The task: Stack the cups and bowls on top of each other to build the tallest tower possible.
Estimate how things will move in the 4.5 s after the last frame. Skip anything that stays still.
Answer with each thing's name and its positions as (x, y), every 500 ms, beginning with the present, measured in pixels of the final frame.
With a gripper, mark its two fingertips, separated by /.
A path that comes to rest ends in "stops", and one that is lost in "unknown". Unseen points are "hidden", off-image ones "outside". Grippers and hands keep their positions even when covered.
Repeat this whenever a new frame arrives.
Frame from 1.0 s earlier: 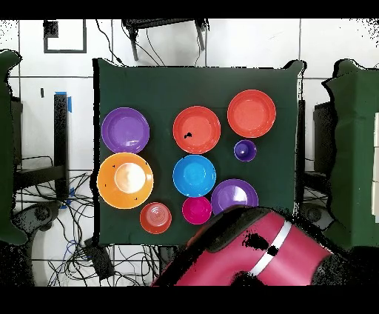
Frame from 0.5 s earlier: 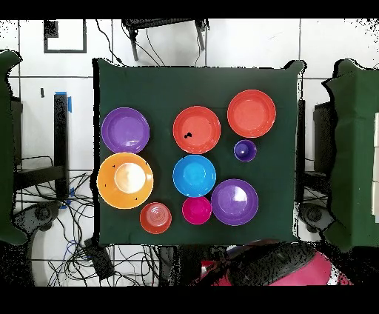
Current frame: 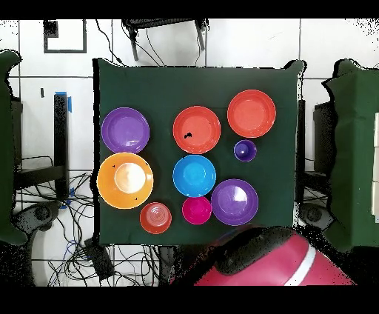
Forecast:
gripper: (207, 250)/(218, 249) (209, 244)/(219, 243) (211, 237)/(222, 236) (216, 229)/(227, 229) (221, 226)/(231, 227) (223, 222)/(234, 224) (226, 222)/(236, 224) (227, 222)/(237, 225) (228, 222)/(238, 225) (230, 222)/(240, 226)

